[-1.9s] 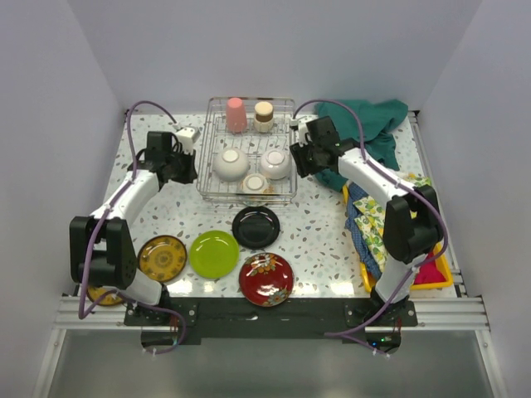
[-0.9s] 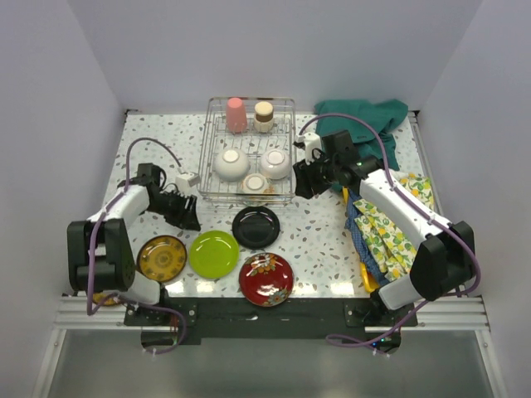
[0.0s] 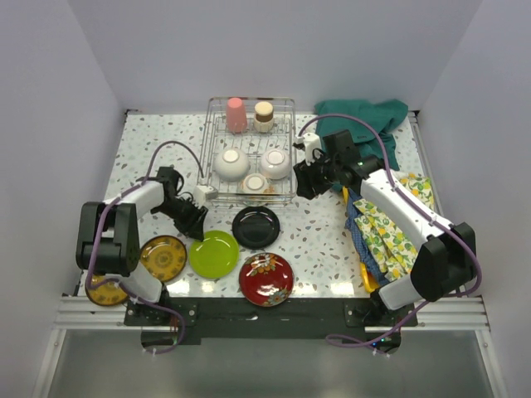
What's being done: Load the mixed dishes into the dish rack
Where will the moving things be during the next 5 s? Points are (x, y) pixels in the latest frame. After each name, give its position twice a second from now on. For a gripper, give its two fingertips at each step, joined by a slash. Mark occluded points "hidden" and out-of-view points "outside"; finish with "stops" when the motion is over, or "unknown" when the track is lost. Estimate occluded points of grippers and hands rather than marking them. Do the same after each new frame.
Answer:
lime green plate: (213, 254) (210, 250) (214, 220) (224, 210) (232, 176) (257, 136) hidden hidden hidden hidden hidden
robot's left gripper: (199, 235)/(203, 239) (199, 235)/(199, 235) (200, 200)/(200, 200) (209, 191)/(209, 191) (204, 167)/(211, 173) (172, 150)/(172, 150) (194, 169)/(194, 169) (201, 176)/(201, 176) (202, 177)/(202, 177) (198, 180)/(203, 181) (180, 182)/(191, 184)
robot's right gripper: (298, 193)/(308, 185) (297, 192)/(307, 184) (256, 196)/(263, 186) (237, 197)/(245, 188) (239, 179)/(240, 178) (268, 121)/(270, 120) (288, 109)/(290, 109) (295, 109)/(296, 108) (294, 115)/(296, 114) (290, 120)/(300, 118) (290, 136)/(309, 128)

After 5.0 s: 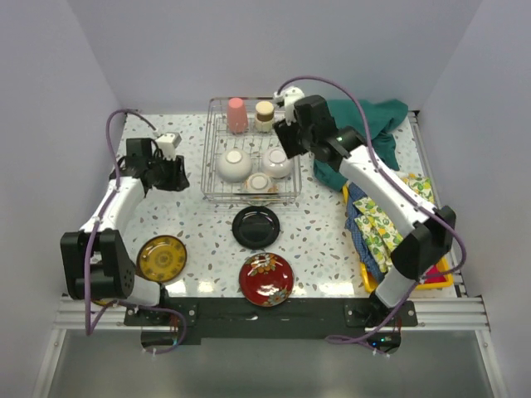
red floral plate: (266, 279) (266, 279) (266, 279) (266, 279) (262, 263) (254, 229) (247, 194) (260, 156) (281, 117) hidden hidden
robot's left gripper: (178, 182)/(188, 184) (168, 188)/(180, 189) (162, 188)/(174, 189) (160, 190)/(172, 191) (181, 173)/(194, 180) (218, 163)/(223, 171) (231, 167)/(231, 167) (230, 153)/(233, 157) (193, 140)/(193, 140) (200, 173)/(200, 173) (203, 174)/(203, 174)
robot's right gripper: (285, 147)/(302, 136) (288, 241)/(290, 230) (285, 264)/(288, 253) (275, 267)/(277, 260) (271, 240)/(271, 240) (265, 170)/(265, 170) (260, 168)/(263, 165) (258, 164)/(258, 164) (294, 114)/(295, 113) (300, 106)/(302, 106) (295, 113)/(297, 113)

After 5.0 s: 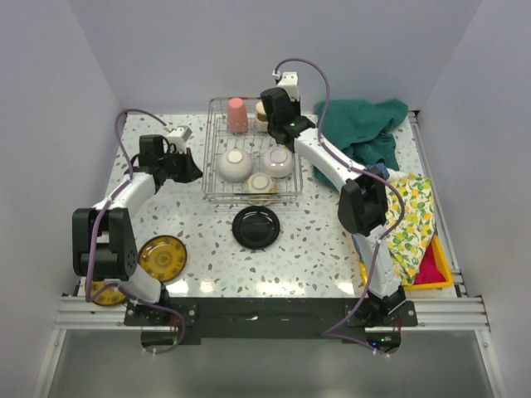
black plate: (256, 227) (256, 227) (256, 227) (256, 227) (256, 227) (256, 227) (258, 227) (262, 235) (272, 220) (271, 178) (287, 120)
robot's left gripper: (203, 174)/(203, 174) (198, 177)/(204, 177) (193, 182)/(203, 180) (186, 185)/(197, 184) (221, 231)/(229, 231) (228, 237)/(236, 233) (237, 238)/(241, 235) (240, 242)/(240, 242) (251, 213)/(251, 213) (230, 181)/(237, 183) (195, 154)/(195, 154)
robot's right gripper: (295, 113)/(297, 113) (290, 121)/(291, 121) (283, 136)/(292, 134) (285, 148)/(304, 143) (283, 192)/(307, 180) (297, 188)/(321, 180) (304, 194)/(328, 187) (300, 202)/(321, 192) (279, 219)/(290, 209) (275, 182)/(277, 181) (295, 118)/(297, 118)

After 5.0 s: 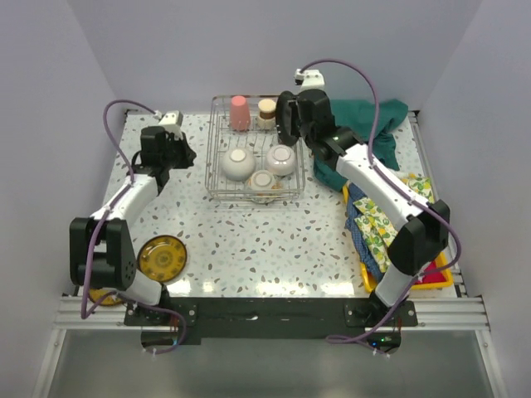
black plate: (287, 119) hidden hidden hidden hidden hidden (278, 130) stops
yellow patterned plate: (162, 258) (162, 258) (162, 258) (162, 258) (162, 258) (162, 258) (162, 258) (163, 259) (170, 264) (183, 251) (204, 221)
wire dish rack: (255, 148) (262, 149) (267, 149) stops
robot's left gripper: (194, 154)/(194, 154) (215, 171)/(215, 171) (209, 187)/(214, 187) (203, 197)/(208, 197) (199, 197)/(204, 196) (188, 197)/(198, 196) (162, 201)/(171, 207) (161, 228)/(166, 237) (163, 247)/(164, 250) (172, 210)/(172, 210) (199, 194)/(199, 194)
robot's right gripper: (294, 118)/(297, 118) (293, 116)/(296, 115) (284, 118)/(287, 118) (284, 115)/(286, 115) (282, 124)/(285, 124) (280, 133)/(292, 131) (269, 173)/(289, 164) (269, 201)/(286, 189) (273, 203)/(290, 191) (263, 205)/(276, 194) (233, 194)/(246, 183)

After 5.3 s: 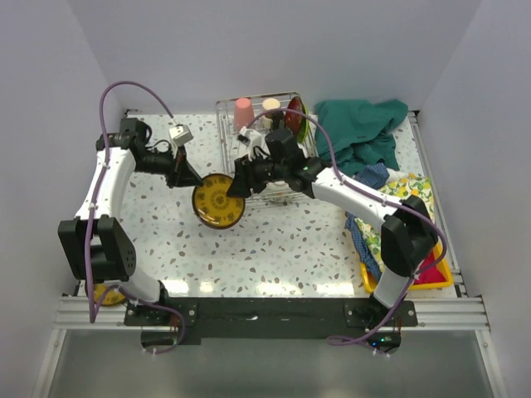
yellow patterned plate: (218, 201) hidden hidden hidden hidden hidden hidden (265, 129) stops
yellow patterned plate: (111, 280) (111, 280) (111, 280) (111, 280) (111, 280) (111, 280) (111, 280) (114, 278) (129, 265) (144, 252) (167, 228)
robot's left gripper: (204, 182)/(204, 182) (183, 155)/(196, 162) (159, 149)/(177, 152) (154, 160)/(171, 161) (153, 162)/(170, 163) (155, 172)/(173, 178) (131, 219)/(131, 220) (127, 276)/(127, 276) (131, 276)/(131, 276) (151, 253)/(151, 253) (180, 209)/(181, 209)
robot's right gripper: (228, 193)/(236, 187) (238, 162)/(240, 162) (272, 118)/(274, 118) (281, 111)/(283, 111) (277, 126)/(278, 126) (265, 130)/(278, 129) (270, 159)/(288, 157) (252, 177)/(277, 170) (253, 183)/(278, 176) stops

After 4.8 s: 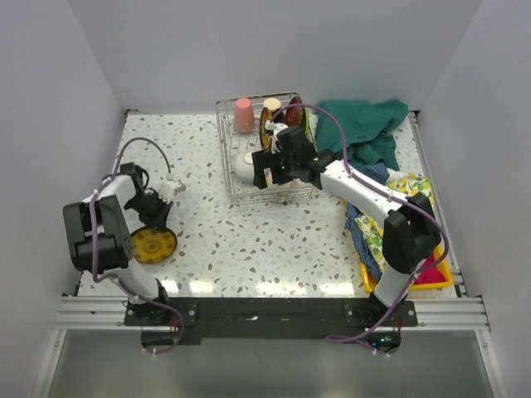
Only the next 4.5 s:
yellow patterned plate: (153, 245) (172, 223) (172, 223) (173, 222) (182, 223) (193, 217) (205, 212) (210, 200) (236, 138) (264, 114)
robot's left gripper: (165, 230)/(165, 230) (177, 194)/(186, 200) (152, 203)/(161, 208) (155, 211)/(160, 214) (166, 208)/(166, 208) (179, 198)/(179, 199) (190, 194)/(190, 194) (185, 173)/(194, 181) (150, 130)/(178, 137) (152, 143)/(178, 147)
robot's right gripper: (255, 183)/(280, 175) (258, 182)/(282, 172) (261, 184)/(285, 174) (262, 187)/(286, 177) (245, 199)/(259, 183) (222, 205)/(232, 190) (212, 205)/(220, 195) (217, 193)/(218, 192) (246, 133)/(248, 132) (277, 109)/(279, 109)

